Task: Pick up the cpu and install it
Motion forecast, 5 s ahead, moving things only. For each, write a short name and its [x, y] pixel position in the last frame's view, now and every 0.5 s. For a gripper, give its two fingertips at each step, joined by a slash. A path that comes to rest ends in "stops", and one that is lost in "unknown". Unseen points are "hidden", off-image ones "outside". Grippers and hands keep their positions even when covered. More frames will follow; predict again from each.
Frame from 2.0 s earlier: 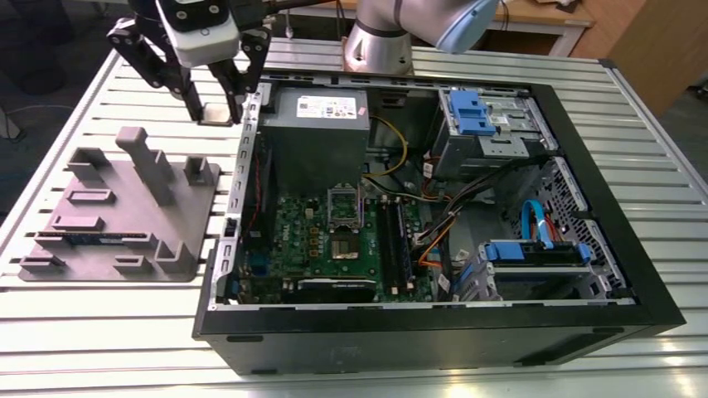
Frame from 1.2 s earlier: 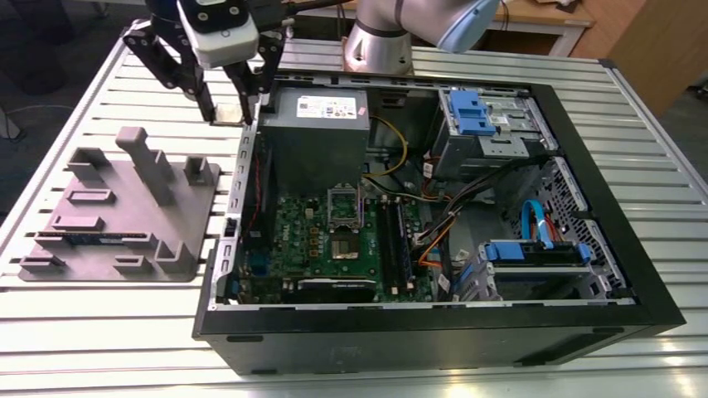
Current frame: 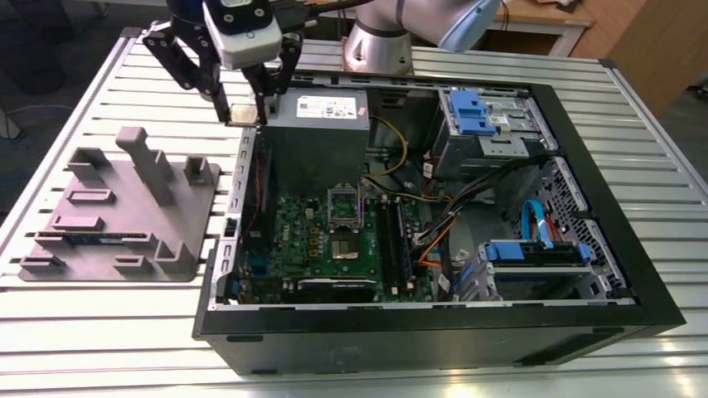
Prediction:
square silver CPU: [243, 115] [250, 115] [255, 115] [259, 115] [262, 115] [265, 115] [267, 115] [269, 115] [273, 115] [277, 116] [281, 116]
gripper: [264, 129]/[229, 128] [269, 129]/[234, 128] [274, 129]/[239, 128] [278, 129]/[244, 128] [281, 129]/[247, 128] [284, 129]/[250, 128] [287, 129]/[253, 128] [288, 129]/[254, 128] [288, 129]/[254, 128] [291, 129]/[257, 128] [297, 129]/[263, 128]

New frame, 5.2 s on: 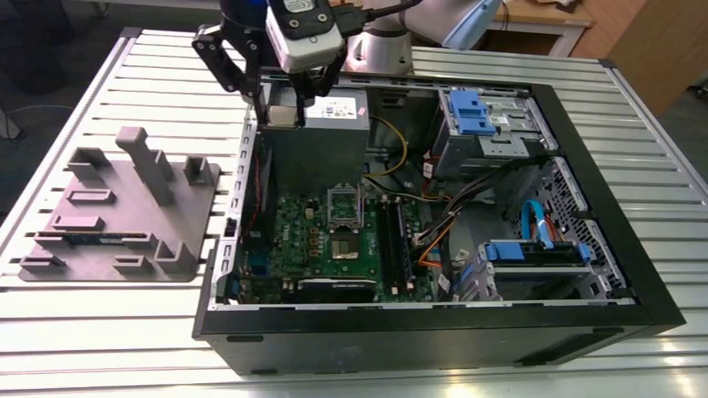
square silver CPU: [282, 116] [294, 117] [306, 118] [318, 120] [324, 123] [327, 126] [330, 130] [331, 134] [331, 139] [331, 145] [332, 149]
gripper: [301, 129]/[267, 129] [313, 130]/[279, 129] [325, 130]/[291, 130] [338, 131]/[304, 131] [344, 133]/[311, 132] [347, 136]/[314, 135] [348, 140]/[315, 139] [349, 145]/[316, 144] [351, 151]/[318, 151] [351, 157]/[318, 156] [352, 161]/[319, 160]

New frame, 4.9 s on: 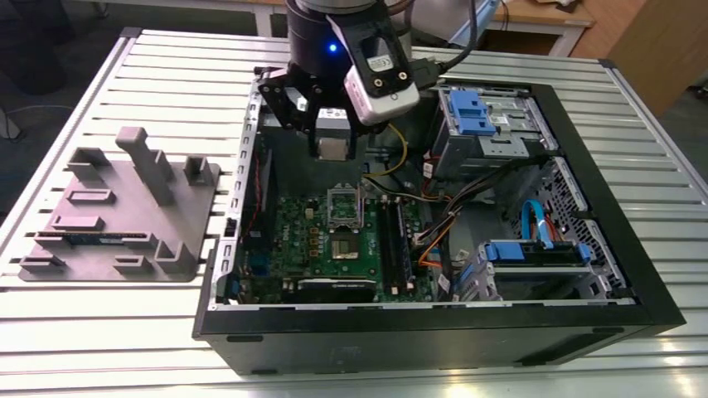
square silver CPU: [332, 149] [333, 149] [336, 150] [342, 152] [344, 156] [344, 160] [344, 166] [344, 171] [344, 175] stops
gripper: [352, 160]/[319, 160] [352, 161]/[319, 160] [354, 161]/[321, 161] [361, 162]/[328, 162] [363, 165]/[330, 164] [363, 171]/[331, 170] [364, 178]/[331, 177] [364, 184]/[331, 183] [364, 187]/[332, 186] stops

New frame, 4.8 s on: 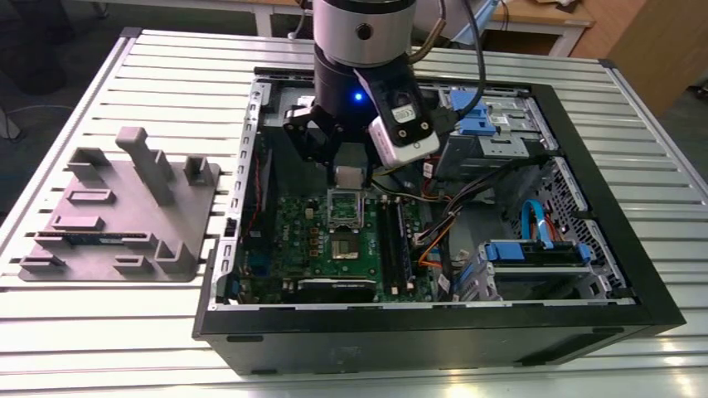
square silver CPU: [348, 177] [349, 177] [349, 177] [349, 178] [350, 179] [350, 182] [350, 185] [349, 188] stops
gripper: [368, 189]/[336, 188] [369, 189]/[337, 188] [369, 189]/[338, 188] [370, 189]/[338, 188] [369, 190]/[338, 189] [369, 193]/[338, 192] [369, 196]/[338, 195] [368, 201]/[338, 200] stops

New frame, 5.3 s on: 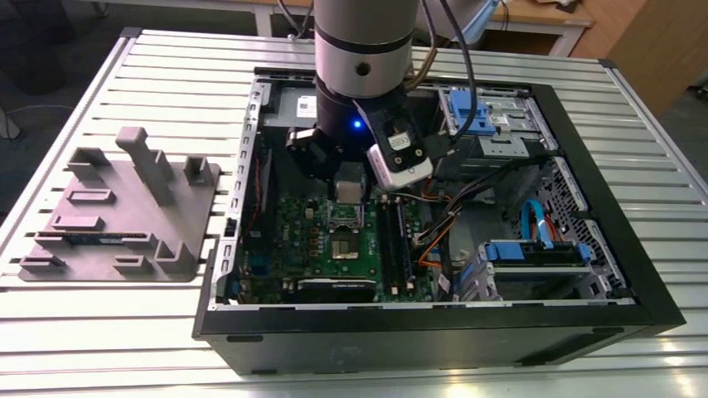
square silver CPU: [348, 192] [348, 193] [348, 194] [348, 195] [348, 197] [348, 201] [347, 205] [347, 210] [347, 215] [346, 220] [346, 224]
gripper: [367, 204]/[337, 203] [367, 204]/[337, 204] [367, 205]/[337, 205] [367, 207]/[337, 206] [367, 209]/[337, 208] [367, 212]/[337, 212] [367, 217]/[337, 216] [367, 222]/[337, 222] [366, 227]/[337, 227] [366, 232]/[337, 232] [366, 237]/[337, 236]

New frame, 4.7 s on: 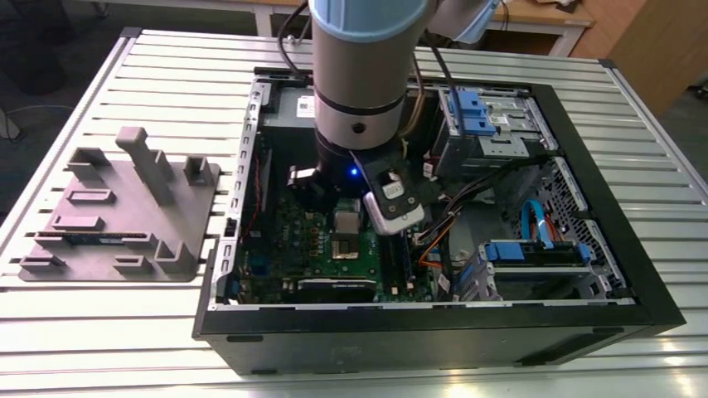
square silver CPU: [346, 222] [346, 225] [346, 228] [345, 231] [345, 234] [345, 235] stops
gripper: [366, 234]/[337, 233] [365, 238]/[337, 238] [365, 242]/[337, 241] [365, 244]/[337, 244] [364, 246]/[337, 246] stops

